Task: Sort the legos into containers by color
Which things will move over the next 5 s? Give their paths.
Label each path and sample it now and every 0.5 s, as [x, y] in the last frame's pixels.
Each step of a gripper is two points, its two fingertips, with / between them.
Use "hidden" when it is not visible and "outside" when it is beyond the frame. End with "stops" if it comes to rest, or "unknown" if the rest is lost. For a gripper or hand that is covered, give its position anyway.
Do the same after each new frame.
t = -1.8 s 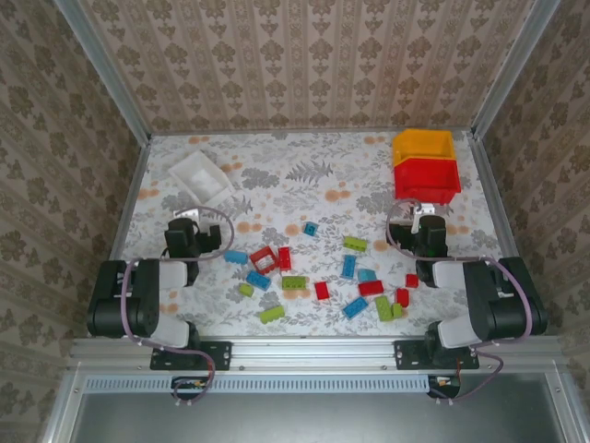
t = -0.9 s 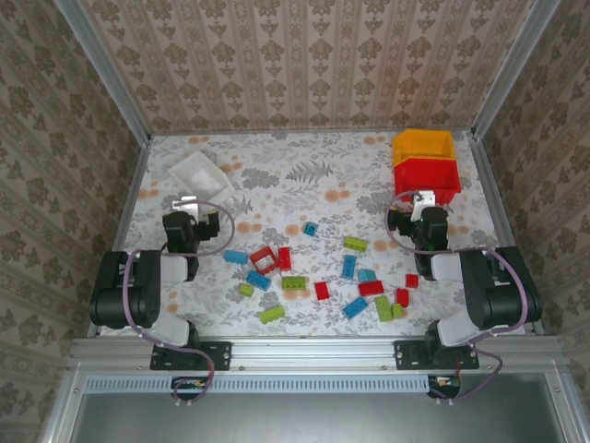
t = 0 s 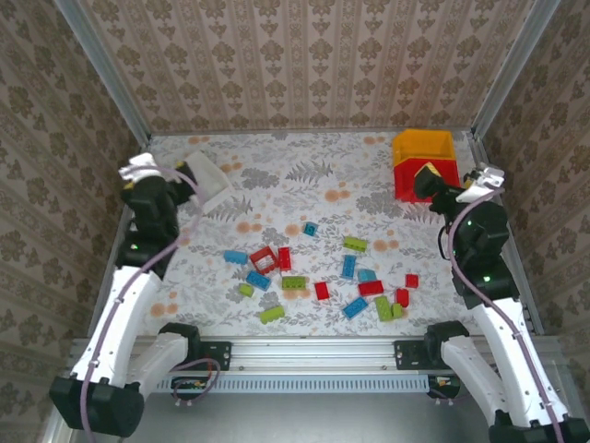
white bin: [201, 181] [201, 181] [201, 181] [207, 182] [230, 184] [253, 186] [268, 182] [270, 191] stops
yellow bin: [423, 150] [423, 150] [423, 150] [423, 150] [423, 150] [422, 149] [390, 162] [332, 190] [324, 191] [316, 191] [316, 191]
red bin: [427, 180] [427, 180] [427, 180] [427, 180] [427, 180] [427, 179] [415, 186] [373, 195] [366, 193] [358, 191] [358, 191]
robot's left gripper: [141, 182]/[178, 167] [162, 205]/[182, 185] [181, 198]/[194, 183] [194, 194]/[197, 191] [216, 193]/[219, 192] [235, 195]/[238, 194] [251, 189]/[254, 188] [251, 197]/[254, 196] [251, 197]/[254, 197] [254, 198]/[257, 197] [252, 198]/[262, 196]
robot's right gripper: [429, 165]/[464, 176] [413, 181]/[437, 202] [407, 178]/[428, 200] [427, 178]/[437, 204] [431, 174]/[438, 197] [430, 185]/[435, 199] [429, 194]/[431, 197] [387, 194]/[390, 195] [369, 196]/[372, 196] [369, 189]/[372, 190] [363, 184]/[380, 187]

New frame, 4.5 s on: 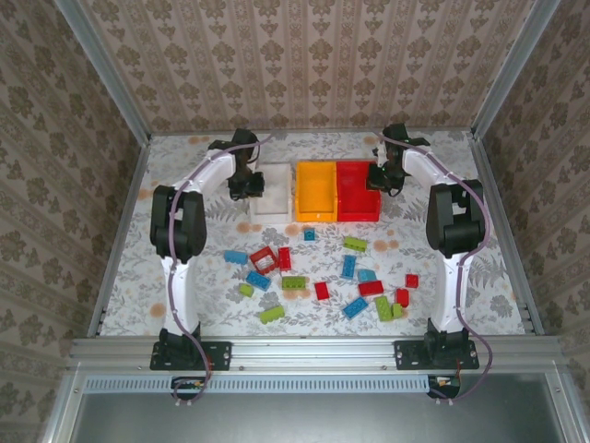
long green brick: [355, 244] [355, 244] [355, 244] [355, 244] [355, 243] [361, 223] [355, 198] [359, 202] hidden [359, 202] hidden
robot's left gripper: [254, 198]/[256, 197] [252, 198]/[262, 196] [239, 191]/[263, 185] [260, 228]/[283, 228] [262, 230]/[285, 230] [266, 223]/[288, 223] [269, 219]/[292, 220] [255, 239]/[273, 240] [245, 262]/[257, 258] [249, 272]/[257, 267] [247, 267]/[254, 263]
robot's right gripper: [369, 189]/[372, 190] [363, 184]/[379, 187] [352, 206]/[378, 200] [348, 249]/[370, 234] [352, 247]/[363, 240] [359, 224]/[365, 222] [351, 199]/[358, 198] [347, 191]/[361, 190] [322, 224]/[337, 222] [310, 237]/[324, 234] [301, 244]/[315, 240]

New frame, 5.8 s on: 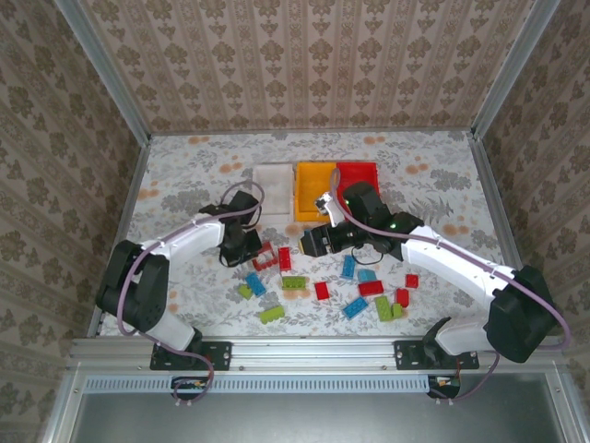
red window frame brick: [263, 257] [269, 200] [274, 182] [277, 185] [276, 188] stops
robot's left gripper: [251, 258]/[251, 258] [258, 189]/[258, 189] [262, 178]/[262, 178] [267, 183]/[268, 183] [263, 183]/[273, 182] [249, 198]/[269, 194] [231, 228]/[254, 226] [228, 233]/[252, 232] [232, 231]/[255, 229] [243, 236]/[266, 235] [252, 249]/[275, 248]
robot's right gripper: [299, 246]/[312, 241] [303, 204]/[323, 196] [300, 192]/[321, 184] [298, 195]/[320, 187] [312, 204]/[335, 197] [317, 233]/[337, 227] [304, 236]/[325, 236] [303, 229]/[312, 230] [307, 206]/[316, 207] [305, 199]/[318, 201] [304, 194]/[322, 195]

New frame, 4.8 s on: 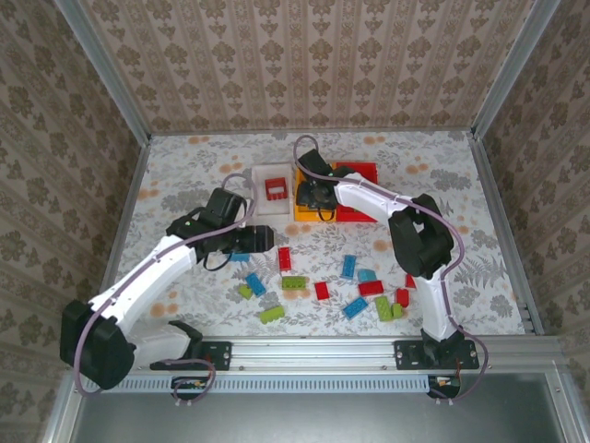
long red brick: [284, 258] [284, 258] [282, 257] [270, 210] [273, 196] [277, 204] stops
small green brick: [396, 311] [396, 311] [396, 311] [396, 311] [396, 311] [396, 311] [396, 311] [396, 311] [397, 311] [396, 305] [380, 264]
robot's left gripper: [246, 242]/[269, 241] [268, 256]/[294, 255] [276, 263]/[287, 263] [267, 215]/[275, 215] [269, 198]/[277, 197] [268, 204]/[282, 202] [278, 201]/[298, 201] [294, 252]/[309, 262] [299, 251]/[313, 262] [301, 251]/[315, 261] [298, 242]/[314, 251]
robot's right gripper: [304, 199]/[320, 201] [308, 220]/[329, 217] [319, 241]/[338, 236] [315, 229]/[334, 224] [308, 211]/[328, 207] [324, 206]/[346, 205] [378, 243]/[401, 249] [391, 306]/[411, 313] [390, 306]/[405, 312] [395, 309]/[403, 312] [383, 264]/[390, 267]

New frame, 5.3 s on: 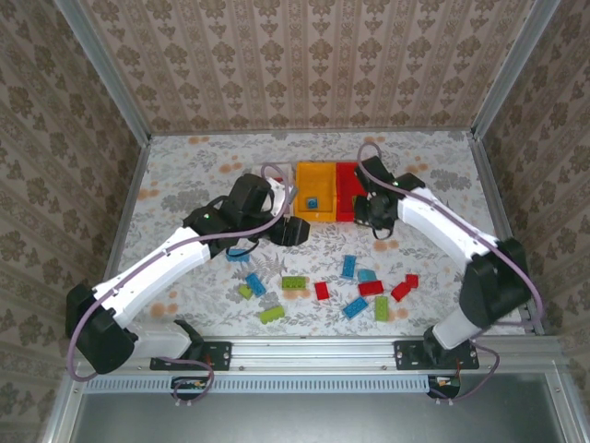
small green brick: [362, 219] [352, 201] [348, 206] hidden hidden hidden hidden hidden hidden hidden [348, 208]
light blue brick: [237, 255] [237, 255] [237, 255] [237, 255] [239, 253] [246, 243] [276, 201] [319, 188] [320, 194] [321, 199] [322, 203]
robot's left gripper: [289, 224]/[307, 230] [290, 214]/[309, 220] [272, 222]/[292, 225] [219, 260]/[235, 240] [232, 262]/[239, 244] [235, 255]/[237, 248] [278, 188]/[284, 184] [318, 188]/[324, 187] [316, 195]/[329, 192] [301, 196]/[317, 193] [225, 232]/[249, 230]
robot's right gripper: [362, 220]/[369, 222] [350, 198]/[357, 200] [346, 198]/[359, 201] [294, 224]/[313, 217] [281, 252]/[299, 239] [282, 250]/[299, 238] [328, 196]/[348, 194] [337, 190]/[358, 191] [340, 193]/[362, 194] [333, 218]/[355, 214] [298, 295]/[313, 270]

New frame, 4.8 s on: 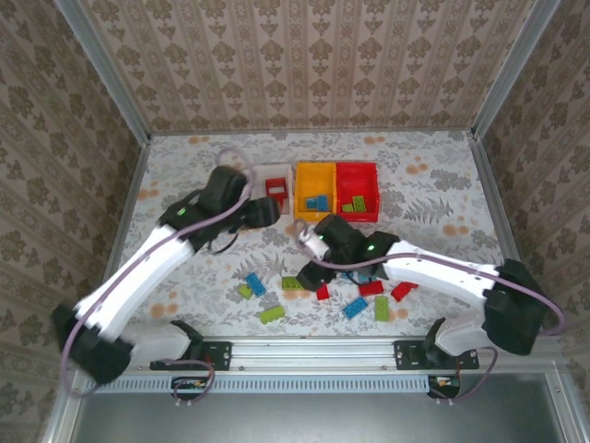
long green brick: [294, 282] hidden hidden hidden hidden [350, 187] [346, 194] stops
small red brick: [322, 291] [322, 291] [322, 291] [322, 291] [322, 291] [322, 291] [322, 291] [322, 291] [322, 290] [315, 278] [286, 224]
robot's left gripper: [252, 212]/[275, 210] [210, 260]/[235, 257] [209, 261]/[234, 258] [220, 251]/[245, 247] [272, 219]/[295, 220] [310, 206]/[333, 212] [311, 221]/[332, 229] [307, 272]/[330, 281] [309, 293]/[336, 294] [315, 288]/[325, 288] [284, 231]/[294, 230]
robot's right gripper: [301, 277]/[318, 258] [291, 291]/[303, 266] [288, 291]/[294, 276] [297, 273]/[303, 264] [343, 198]/[353, 198] [345, 183]/[357, 187] [345, 177]/[360, 182] [348, 193]/[370, 195] [359, 240]/[383, 239] [360, 248]/[382, 247] [340, 245]/[359, 241]

